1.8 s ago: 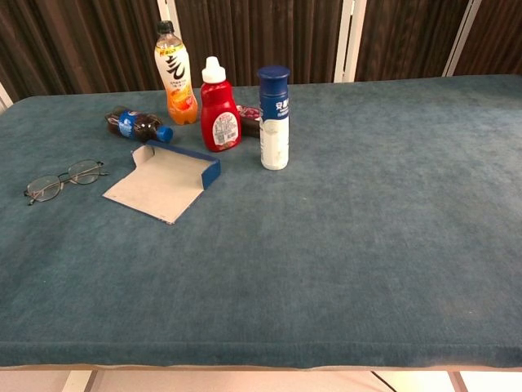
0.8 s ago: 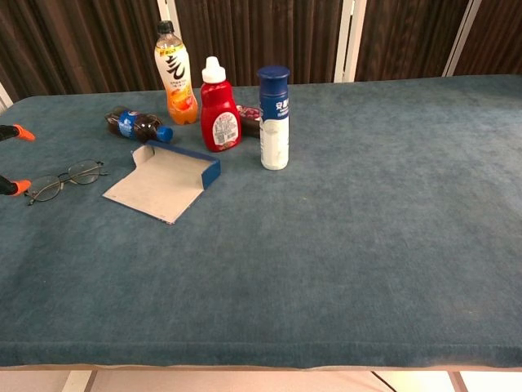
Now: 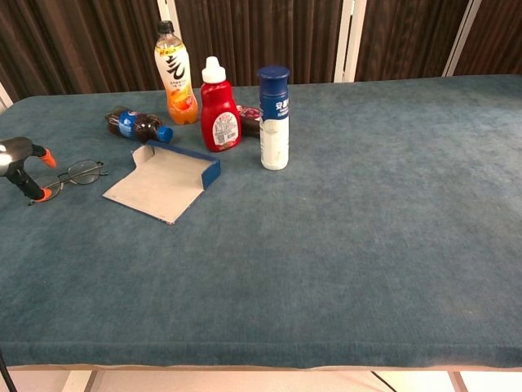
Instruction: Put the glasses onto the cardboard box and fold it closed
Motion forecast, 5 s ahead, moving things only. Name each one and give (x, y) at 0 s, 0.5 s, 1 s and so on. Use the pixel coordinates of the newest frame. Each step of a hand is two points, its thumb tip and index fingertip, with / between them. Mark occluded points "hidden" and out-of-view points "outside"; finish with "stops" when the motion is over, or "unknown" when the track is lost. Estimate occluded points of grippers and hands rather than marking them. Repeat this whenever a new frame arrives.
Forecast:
wire-framed glasses: (65, 181) (64, 190) (62, 200) (66, 200) (65, 200) (63, 195) (95, 170) (141, 157) (163, 163) (168, 171) (169, 173)
robot hand with orange fingertips: (50, 191)/(55, 166) (51, 201)/(60, 180) (51, 209)/(62, 192) (69, 201)/(75, 188) (68, 197)/(69, 190) (64, 190)/(64, 186) (94, 167)/(95, 163) (138, 154)/(140, 151) (158, 159)/(161, 157) (167, 166)/(172, 160) (167, 165)/(177, 141)

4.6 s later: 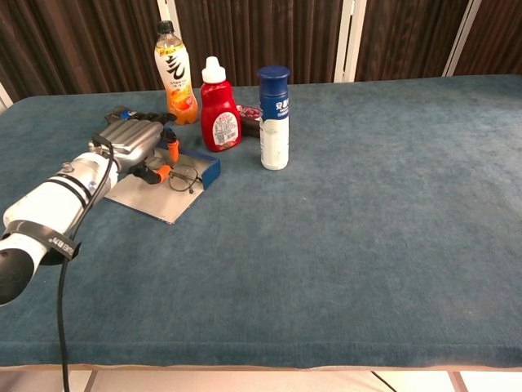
wire-framed glasses: (169, 173) (169, 173) (169, 173) (169, 173) (169, 173) (170, 170) (172, 167) (172, 167) (164, 173) (148, 177) hidden
blue folding cardboard box: (163, 180) (163, 180) (163, 180) (163, 180) (163, 180) (166, 175) (170, 170) (175, 165) (164, 170) (146, 177) (143, 175)
robot hand with orange fingertips: (169, 167)/(175, 161) (166, 164)/(178, 136) (130, 201)/(148, 163) (131, 217)/(147, 179) (140, 215)/(151, 189) (144, 207)/(150, 188) (148, 196)/(150, 182) (155, 181)/(157, 175) (147, 179)/(148, 173) (130, 174)/(132, 167) (142, 170)/(143, 163)

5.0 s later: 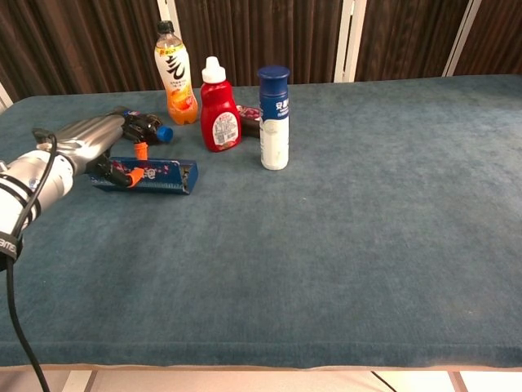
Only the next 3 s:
blue folding cardboard box: (143, 175) (142, 168) (141, 160) (136, 158) (132, 158) stops
robot hand with orange fingertips: (142, 170)/(143, 163) (147, 162)/(147, 154) (145, 149)/(144, 142) (141, 146)/(140, 138) (134, 141)/(133, 118) (123, 134)/(126, 85) (115, 130)/(122, 74)

